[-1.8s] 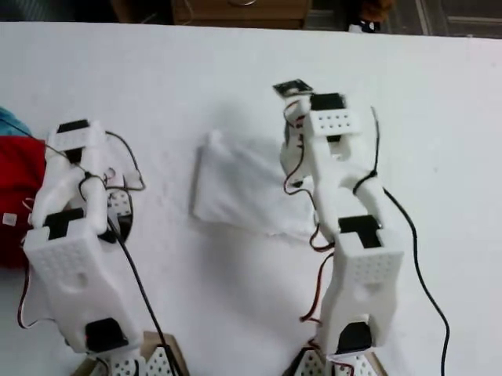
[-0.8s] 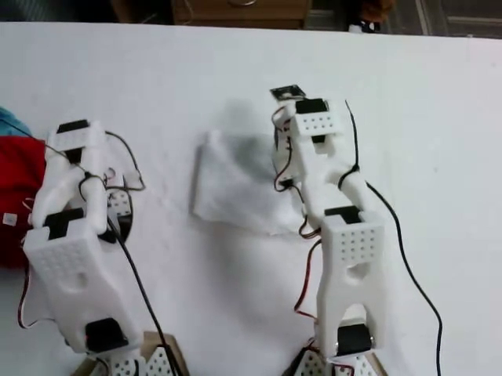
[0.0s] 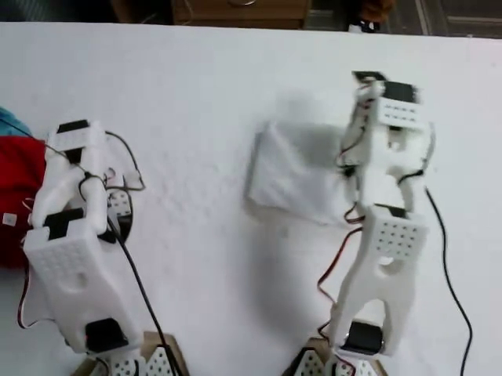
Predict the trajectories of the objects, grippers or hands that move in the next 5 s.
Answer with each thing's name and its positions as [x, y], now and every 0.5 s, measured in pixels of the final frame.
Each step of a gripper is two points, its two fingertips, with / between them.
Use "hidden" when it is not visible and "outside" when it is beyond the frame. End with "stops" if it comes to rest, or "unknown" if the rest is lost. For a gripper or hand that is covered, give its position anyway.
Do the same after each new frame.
white folded cloth: [311, 175] [402, 177] [420, 176] [438, 175] [453, 174] stops
left gripper: [109, 242]/[99, 237] [109, 242]/[99, 237] [109, 243]/[99, 237] [110, 244]/[99, 238] [110, 245]/[99, 239] [110, 246]/[99, 240] [70, 227]/[57, 223] outside outside outside [9, 211]/[0, 213]
right gripper: [347, 169]/[359, 171] [448, 174]/[458, 179] [460, 174]/[470, 180] [473, 174]/[482, 181] [482, 174]/[492, 181] [491, 183]/[499, 192] outside outside [363, 196]/[381, 200] [327, 211]/[345, 211] [344, 210]/[361, 211]

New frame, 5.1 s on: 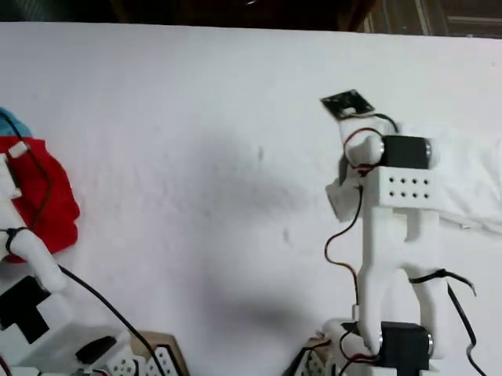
red cloth: [31, 200] [33, 200] [33, 200] [33, 200] [33, 200] [38, 197] [46, 197] [54, 197] [63, 197] [63, 196] [90, 185]
left gripper: [9, 211]/[0, 213] [29, 204]/[12, 208] [83, 186]/[67, 189] [152, 180]/[136, 176] [27, 184]/[3, 193] [42, 189]/[27, 192] [51, 184]/[26, 191] [60, 180]/[26, 189] [69, 175]/[25, 188] [60, 193]/[45, 193] [94, 157]/[81, 158]

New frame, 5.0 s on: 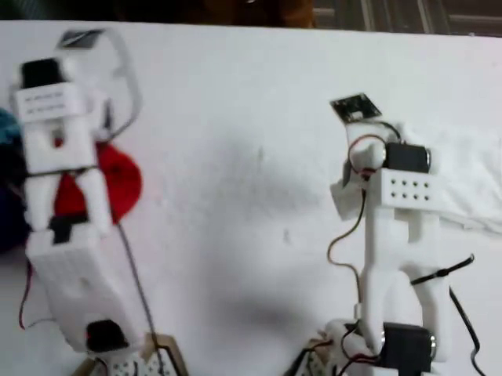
red cloth: [90, 185] [182, 186] [200, 193] [200, 201] [203, 201] [206, 201] [232, 193] [259, 185] [274, 180] stops
left gripper: [94, 157]/[81, 158] [186, 168]/[174, 165] [153, 194]/[117, 192] [89, 223]/[24, 224] [88, 233]/[23, 231] [87, 244]/[22, 239] [129, 233]/[76, 226] [171, 223]/[131, 214] [195, 213]/[165, 203] [192, 204]/[170, 197] [189, 194]/[175, 191]
right gripper: [350, 211]/[367, 212] [350, 211]/[367, 212] [291, 203]/[308, 200] [218, 193]/[234, 186] [221, 185]/[234, 179] [224, 177]/[235, 172] [271, 163]/[282, 161] [319, 149]/[330, 149] [348, 141]/[359, 142] stops

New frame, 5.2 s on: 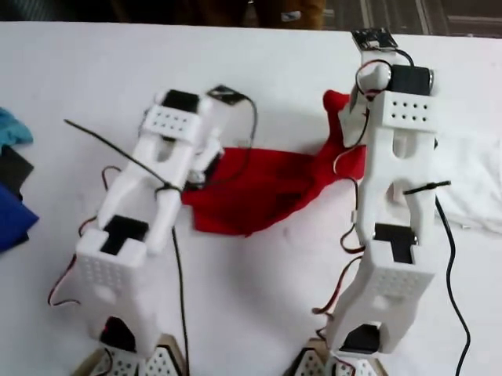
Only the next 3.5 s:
red cloth: [271, 182] [262, 189] [256, 195] [260, 199] [257, 211] [251, 217] [242, 223] [233, 229]
left gripper: [187, 190]/[177, 188] [179, 197]/[169, 194] [172, 205]/[161, 202] [167, 218]/[156, 214] [155, 241]/[144, 238] [152, 262]/[140, 258] [142, 267]/[130, 265] [131, 269]/[117, 269]
right gripper: [348, 144]/[359, 145] [334, 176]/[345, 176] [322, 207]/[333, 206] [320, 233]/[331, 231] [301, 253]/[313, 250] [285, 261]/[296, 256] [284, 265]/[295, 261] [285, 270]/[297, 265]

